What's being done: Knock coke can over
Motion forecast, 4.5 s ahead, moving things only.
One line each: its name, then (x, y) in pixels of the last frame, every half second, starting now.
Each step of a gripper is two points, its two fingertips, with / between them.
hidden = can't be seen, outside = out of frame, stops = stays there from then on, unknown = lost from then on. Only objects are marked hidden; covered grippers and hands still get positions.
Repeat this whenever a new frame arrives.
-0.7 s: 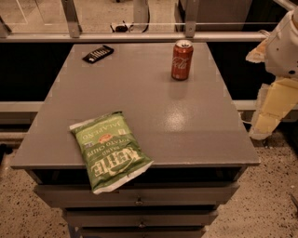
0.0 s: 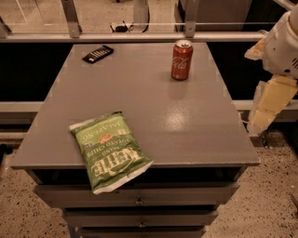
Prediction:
red coke can: (182, 60) (182, 60) (182, 60) (182, 60) (182, 60) (180, 61) (177, 61) (161, 70) (146, 79) (142, 78)
robot gripper: (252, 133)/(246, 56) (237, 115)/(236, 49) (222, 96)/(226, 42) (209, 91)/(216, 45) (196, 85)/(206, 48) (187, 84)/(194, 51) (178, 83)/(184, 53) (171, 81)/(170, 48) (164, 79)/(157, 43) (170, 78)/(166, 40)

